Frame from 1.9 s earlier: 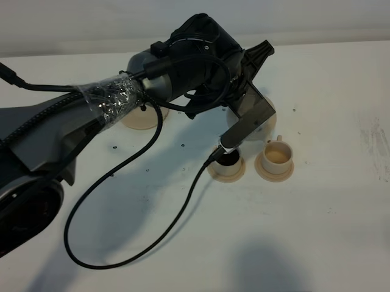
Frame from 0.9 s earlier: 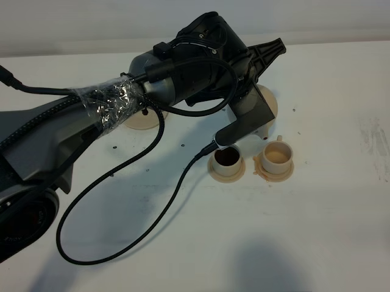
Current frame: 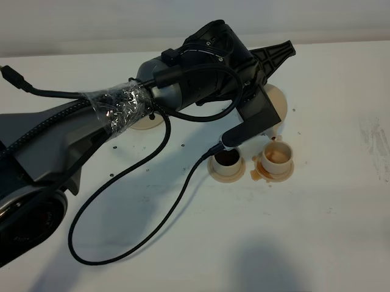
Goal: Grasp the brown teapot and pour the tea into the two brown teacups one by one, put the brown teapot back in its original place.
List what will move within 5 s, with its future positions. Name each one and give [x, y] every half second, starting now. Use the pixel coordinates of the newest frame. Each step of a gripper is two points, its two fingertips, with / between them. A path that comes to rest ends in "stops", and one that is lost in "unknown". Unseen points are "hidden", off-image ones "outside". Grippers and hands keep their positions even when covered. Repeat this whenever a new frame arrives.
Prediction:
brown teapot: [262, 108] [264, 105] [267, 101] [272, 99] stops
black robot gripper: [245, 89]/[250, 85] [248, 85]/[253, 81] [250, 81]/[256, 77] [255, 79]/[262, 76] [257, 78]/[263, 75] [256, 77]/[263, 74] [258, 77]/[264, 74] stops

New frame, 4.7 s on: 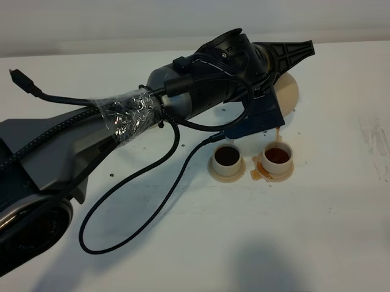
brown teapot: [274, 96] [274, 98] [275, 100] [275, 101] [277, 101] [277, 101] [280, 101] [283, 101] [286, 102] [287, 102] [285, 105]
black robot gripper: [260, 75]/[266, 73] [260, 77]/[267, 75] [261, 79]/[267, 77] [262, 80]/[268, 77] [264, 80]/[270, 78] [265, 79]/[271, 77] [268, 79]/[274, 77] [271, 80]/[277, 78] [275, 81]/[281, 78] [276, 81]/[282, 78] [274, 84]/[280, 81]

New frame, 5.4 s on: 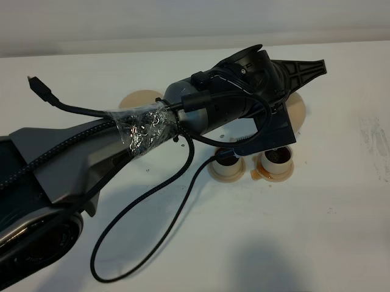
brown teapot: [280, 113] [273, 114] [277, 107] [273, 134] [266, 160] [259, 187] [249, 199] [229, 187] [195, 157] [160, 127] [142, 111]
black robot gripper: [266, 92]/[272, 90] [251, 100]/[256, 95] [248, 108]/[248, 101] [245, 145]/[242, 138] [239, 173]/[236, 166] [233, 200]/[230, 194] [224, 213]/[221, 207] [205, 203]/[202, 197] [173, 175]/[169, 170] [141, 146]/[136, 142] [125, 131]/[119, 127]

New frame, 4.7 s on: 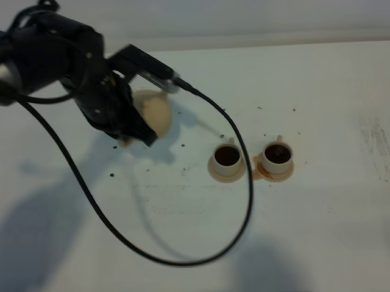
brown teapot: [148, 116] [138, 108] [130, 106] [130, 103] [131, 106] [134, 105] stops
black robot gripper: [129, 136]/[124, 133] [122, 128]/[117, 124] [117, 125]/[111, 122] [118, 121]/[112, 118] [119, 124]/[112, 121] [122, 123]/[116, 120] [127, 123]/[116, 118] [132, 125]/[110, 116] [139, 128]/[96, 113] [110, 107]/[66, 91] [55, 98]/[17, 82]

